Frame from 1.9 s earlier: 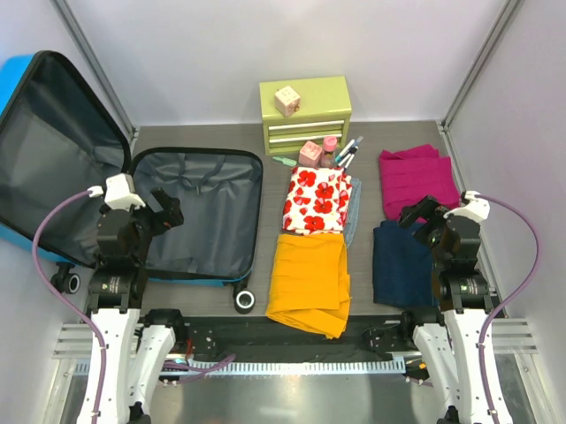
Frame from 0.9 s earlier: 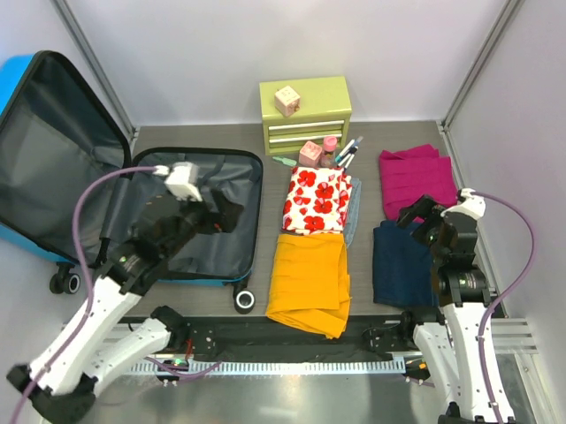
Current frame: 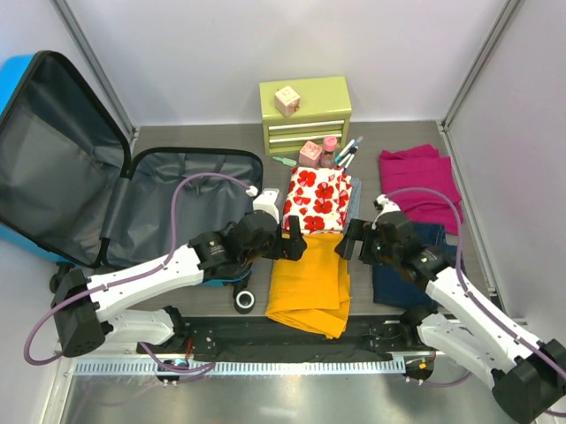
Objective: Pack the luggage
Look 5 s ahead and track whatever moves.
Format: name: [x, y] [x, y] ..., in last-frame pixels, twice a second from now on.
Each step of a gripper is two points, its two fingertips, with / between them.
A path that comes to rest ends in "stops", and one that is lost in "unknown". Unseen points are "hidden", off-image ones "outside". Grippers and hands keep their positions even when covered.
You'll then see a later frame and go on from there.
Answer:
folded yellow garment: [310, 284] [310, 284] [311, 283] [321, 283] [330, 283] [338, 284] [340, 284] [320, 284] [283, 265] [266, 238] [253, 222]
robot's left gripper: [276, 240]/[305, 243] [275, 242]/[305, 246] [273, 245]/[303, 249] [275, 253]/[304, 258] [286, 266]/[311, 268] [302, 270]/[324, 269] [319, 269]/[320, 269] [304, 266]/[306, 266] [273, 243]/[275, 244] [248, 211]/[250, 211] [233, 195]/[235, 196]
robot's right gripper: [337, 249]/[363, 253] [332, 266]/[358, 269] [333, 270]/[338, 271] [353, 263]/[354, 263] [363, 264]/[364, 264] [363, 264]/[364, 264] [363, 264]/[367, 265] [350, 257]/[379, 262] stops

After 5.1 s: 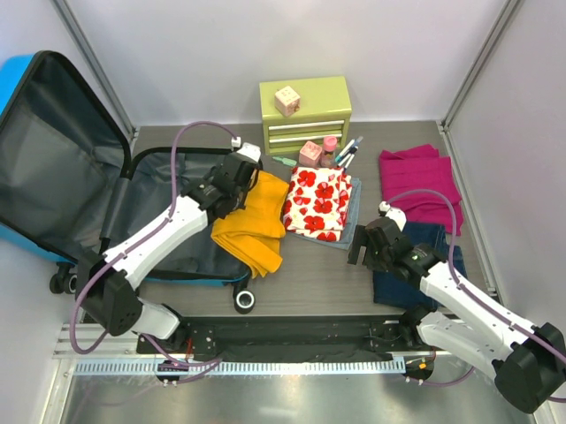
folded yellow garment: [251, 221] [237, 200] [213, 204] [186, 201] [173, 201] stops
robot's left gripper: [231, 193]/[233, 194] [216, 181]/[218, 182] [190, 182]/[193, 183] [164, 183]/[166, 183] [147, 186]/[149, 186] [129, 179]/[159, 178] [132, 166]/[164, 159] [159, 183]/[188, 179] [151, 176]/[181, 167] [177, 179]/[209, 173] [185, 177]/[217, 171]
robot's right gripper: [350, 256]/[380, 261] [350, 255]/[379, 261] [349, 255]/[378, 261] [347, 254]/[376, 259] [346, 254]/[374, 259] [345, 254]/[374, 258] [345, 254]/[373, 258] [345, 254]/[373, 258] [341, 243]/[370, 248] [335, 224]/[363, 231] [326, 223]/[348, 230]

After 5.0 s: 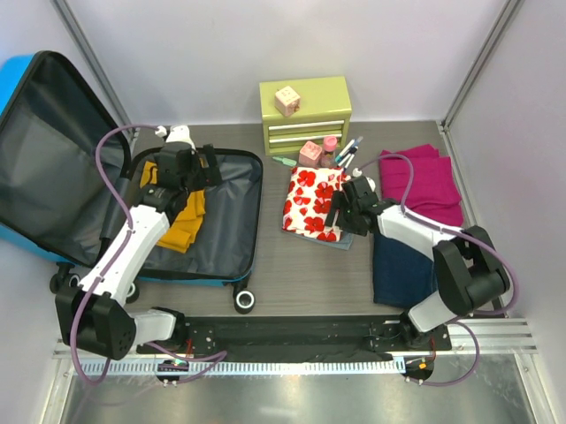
white garment with red flowers: [317, 203] [317, 204] [320, 207] [324, 214] [324, 214] [324, 215] [323, 215] [321, 216] [309, 220] [287, 220] [260, 205]
robot's left gripper: [185, 177]/[217, 171] [210, 178]/[241, 176] [280, 169]/[310, 168] [287, 197]/[312, 196] [293, 208]/[314, 205] [298, 209]/[314, 206] [305, 210]/[315, 208] [311, 209]/[312, 209] [298, 206]/[298, 206] [274, 204]/[275, 205] [245, 187]/[246, 187]
robot's right gripper: [326, 223]/[348, 230] [332, 226]/[337, 228] [337, 228]/[341, 229] [341, 239]/[345, 240] [341, 239]/[345, 240] [340, 240]/[344, 241] [339, 240]/[344, 241] [339, 241]/[343, 242] [325, 235]/[348, 241] stops

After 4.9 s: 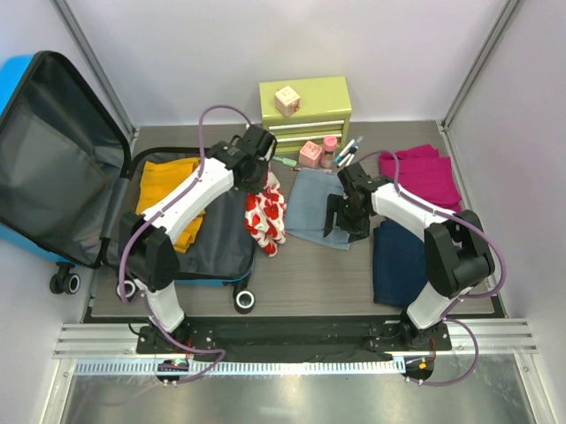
white garment with red flowers: [264, 210] [245, 198] [230, 206] [227, 207] [224, 208] [222, 209] [222, 209] [222, 209] [222, 211] [221, 212] [225, 209]
robot's left gripper: [253, 191]/[254, 191] [219, 182]/[220, 182] [212, 194]/[213, 194] [208, 195]/[209, 195] [205, 202]/[206, 202] [190, 199]/[217, 194] [198, 209]/[217, 205] [219, 220]/[238, 219] [215, 231]/[238, 230] [216, 231]/[232, 230] [215, 229]/[227, 227]

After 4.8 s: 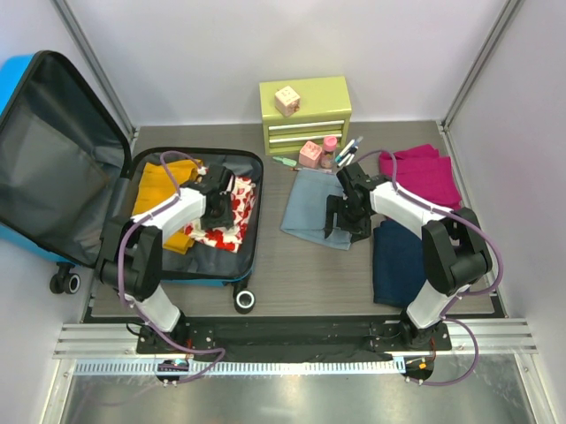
folded yellow garment: [167, 204] [175, 201] [183, 198] stops
white garment with red flowers: [221, 212] [229, 207] [237, 201] stops
folded light blue denim garment: [321, 209] [321, 209] [321, 209] [321, 209] [321, 209] [321, 209] [322, 210] [332, 212] [341, 214] stops
robot's left gripper: [216, 231]/[229, 229] [218, 225]/[231, 223] [230, 218]/[245, 213] [229, 217]/[252, 210] [226, 199]/[251, 193] [250, 183]/[277, 181] [286, 182]/[316, 184] [301, 196]/[329, 199] [308, 209]/[333, 210] [305, 202]/[325, 202] [311, 205]/[325, 204]
robot's right gripper: [326, 237]/[351, 241] [326, 235]/[351, 240] [327, 236]/[353, 240] [327, 235]/[352, 239] [325, 227]/[351, 232] [338, 216]/[364, 222] [333, 224]/[356, 229] [352, 228]/[355, 229] [363, 231]/[365, 232] stops

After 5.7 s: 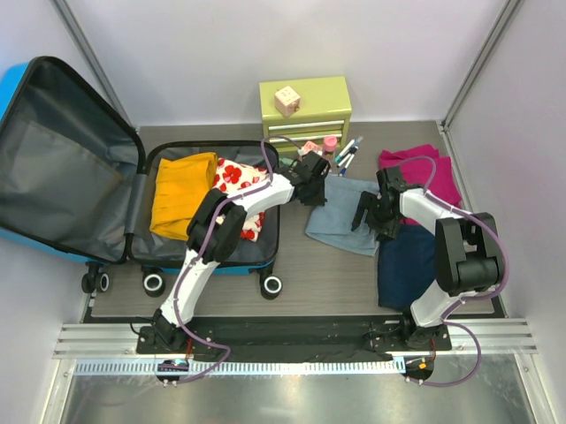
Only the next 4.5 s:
folded light blue denim garment: [344, 216] [324, 211] [304, 207] [285, 203] [272, 190] [257, 183] [253, 188] [247, 189] [243, 192] [239, 195]
robot's left gripper: [322, 204]/[323, 204] [318, 204]/[319, 204] [308, 198]/[309, 198] [278, 183]/[279, 183] [261, 167]/[262, 167] [230, 170]/[230, 170] [226, 178]/[227, 178] [218, 181]/[219, 181] [208, 187]/[221, 187] [194, 176]/[223, 172]
robot's right gripper: [354, 230]/[378, 240] [355, 232]/[379, 242] [347, 230]/[372, 240] [353, 233]/[380, 244] [354, 234]/[381, 245] [354, 236]/[382, 246] [355, 236]/[382, 246] [355, 237]/[383, 247] [355, 237]/[383, 247] [363, 225]/[392, 234]

